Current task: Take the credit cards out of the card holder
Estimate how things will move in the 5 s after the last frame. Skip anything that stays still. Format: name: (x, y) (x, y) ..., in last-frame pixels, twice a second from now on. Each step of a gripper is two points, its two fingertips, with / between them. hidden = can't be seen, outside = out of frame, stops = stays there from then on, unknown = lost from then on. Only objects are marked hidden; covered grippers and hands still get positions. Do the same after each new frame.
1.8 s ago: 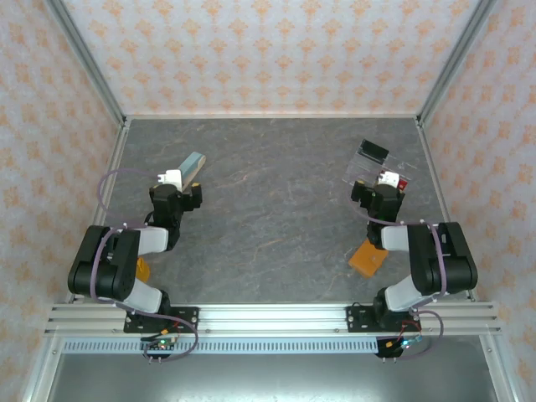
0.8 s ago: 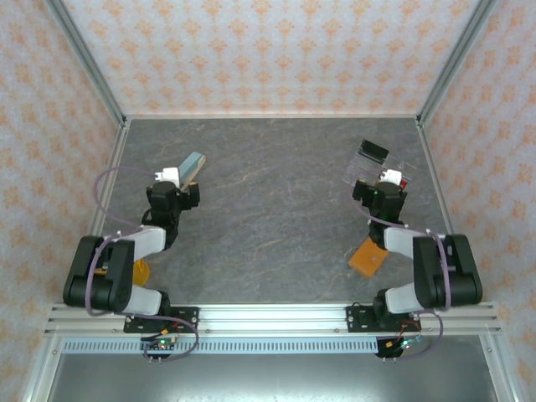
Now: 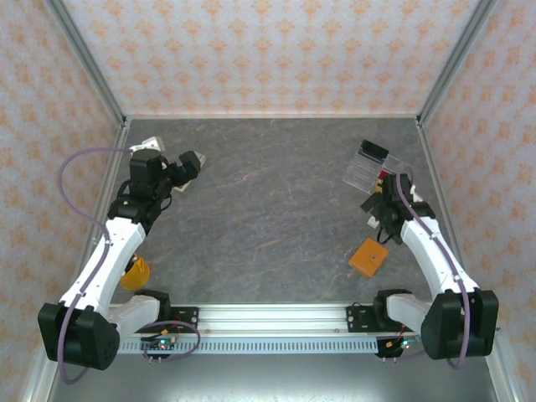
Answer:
orange card holder: (368, 257) (368, 257) (337, 238) (292, 213) (293, 213) (286, 209) (285, 208) stops
robot's left gripper: (163, 169)/(191, 157) (169, 178)/(197, 167) (185, 186)/(210, 175) (204, 198)/(229, 188) (254, 201)/(266, 197) (265, 207)/(274, 204) (268, 212)/(276, 208) (273, 211)/(280, 207) (278, 209)/(280, 207) stops
robot's right gripper: (373, 207)/(396, 229) (356, 235)/(377, 255) (322, 220)/(344, 235) (285, 198)/(306, 209) (304, 202)/(316, 209) (291, 198)/(300, 202) (294, 199)/(302, 202) (291, 203)/(298, 206) (291, 200)/(299, 204) (290, 201)/(301, 205) (287, 202)/(298, 205)

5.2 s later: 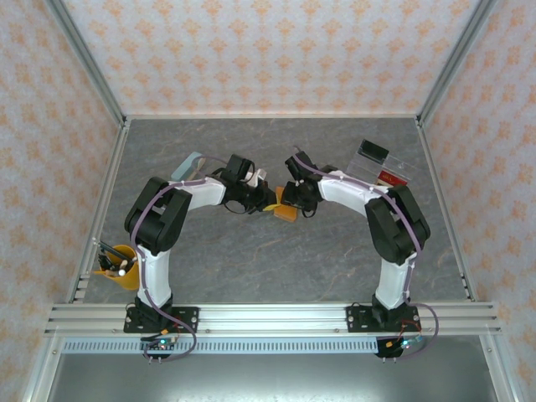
orange card holder: (286, 204) (286, 204) (285, 205) (282, 207) (281, 208) (273, 204) (273, 204) (278, 204) stops
robot's left gripper: (278, 205)/(279, 205) (278, 205)/(278, 205) (276, 207)/(277, 206) (260, 212)/(277, 202) (244, 197)/(268, 186) (222, 199)/(247, 186) (218, 203)/(244, 191) (254, 198)/(265, 192) (263, 197)/(272, 193) stops
robot's right gripper: (287, 202)/(298, 205) (290, 202)/(298, 204) (305, 204)/(310, 206) (301, 208)/(308, 211) (301, 206)/(303, 207) (275, 189)/(277, 189) (284, 192)/(286, 192) (311, 196)/(312, 197) (311, 199)/(313, 199) stops

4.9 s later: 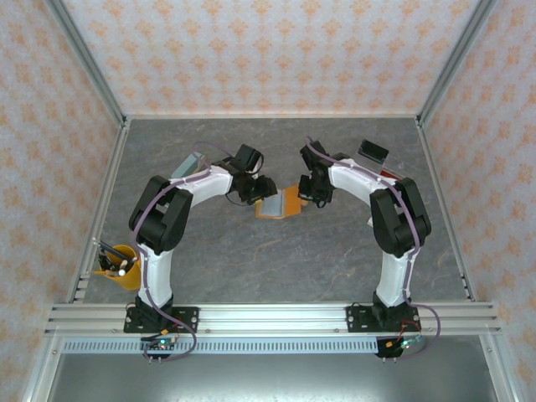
orange card holder: (279, 203) (278, 203) (275, 204) (266, 206) (260, 208) (262, 209) (266, 210) stops
robot's left gripper: (263, 199)/(274, 194) (261, 201)/(271, 198) (269, 199)/(270, 199) (256, 200)/(257, 200) (257, 203)/(258, 203) (262, 203)/(270, 202) (273, 203)/(281, 201) (273, 206)/(281, 204) (261, 205)/(266, 204) (261, 206)/(266, 204) (269, 200)/(272, 199)
robot's right gripper: (307, 199)/(309, 199) (307, 200)/(308, 200) (305, 201)/(306, 202) (292, 199)/(301, 201) (287, 192)/(297, 195) (288, 188)/(298, 192) (297, 182)/(306, 186) (293, 188)/(296, 189) (283, 201)/(285, 202) (285, 207)/(288, 208) (285, 207)/(289, 208)

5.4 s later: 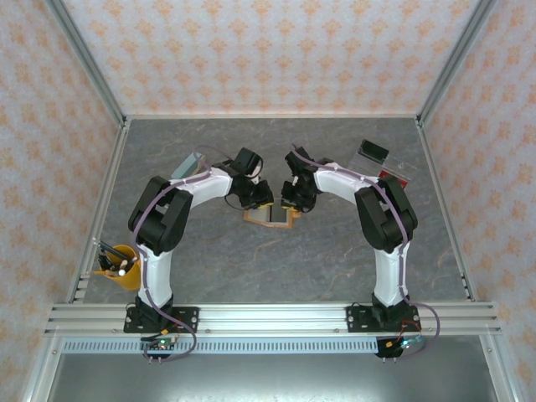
robot's right gripper: (286, 207)/(289, 208) (286, 207)/(289, 208) (285, 207)/(288, 208) (285, 207)/(288, 208) (285, 207)/(288, 208) (285, 206)/(288, 207) (283, 193)/(288, 195) (280, 203)/(283, 204) (282, 208)/(285, 209) stops

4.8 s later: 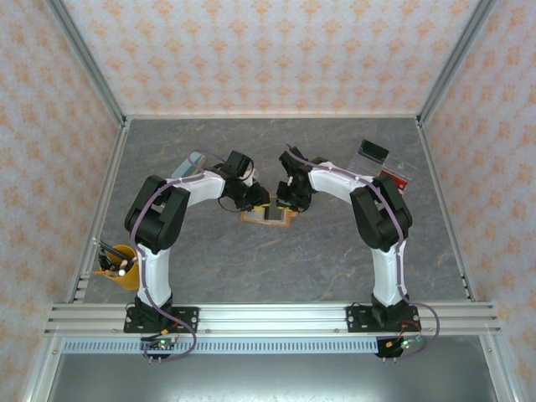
black credit card: (273, 209) (273, 209) (273, 209) (273, 209) (273, 208) (271, 207) (261, 205) (258, 196) (265, 185) (267, 177) (276, 168)
robot's left gripper: (264, 206)/(269, 204) (261, 204)/(266, 202) (262, 203)/(267, 201) (264, 205)/(269, 202) (266, 204)/(269, 202) (265, 203)/(265, 202) (254, 199)/(255, 199) (251, 192)/(251, 191) (258, 178)/(259, 178) (259, 170)/(260, 170) (253, 177)/(257, 173)
robot's right gripper: (281, 208)/(284, 209) (281, 208)/(284, 208) (281, 208)/(284, 209) (281, 208)/(284, 209) (281, 208)/(284, 209) (281, 208)/(284, 209) (278, 204)/(285, 206) (267, 185)/(284, 194) (264, 172)/(278, 189) (265, 170)/(271, 181) (274, 172)/(274, 173)

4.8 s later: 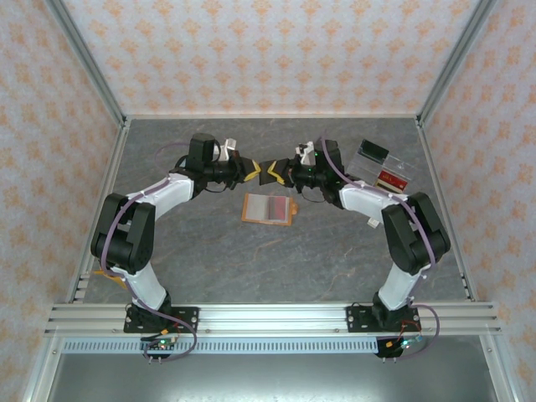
black credit card: (268, 173) (287, 162) (337, 153) (369, 148) (373, 146) (373, 149) (373, 150) (369, 149) (360, 147) stops
clear acrylic stand with cards: (379, 173) (379, 173) (379, 173) (379, 173) (379, 173) (379, 173) (379, 173) (375, 172) (367, 171) stops
robot's left gripper: (259, 170)/(259, 170) (227, 182)/(245, 172) (197, 182)/(222, 171) (200, 183)/(225, 173) (205, 186)/(229, 176) (208, 188)/(232, 178) stops
robot's right gripper: (269, 170)/(270, 172) (290, 160)/(290, 160) (352, 132)/(352, 132) (371, 139)/(371, 139) (376, 141)/(376, 141) (375, 148)/(375, 148) (373, 151)/(373, 151) (369, 151)/(369, 151) (356, 149)/(356, 148) (354, 149)/(358, 145) (357, 144)/(361, 140)

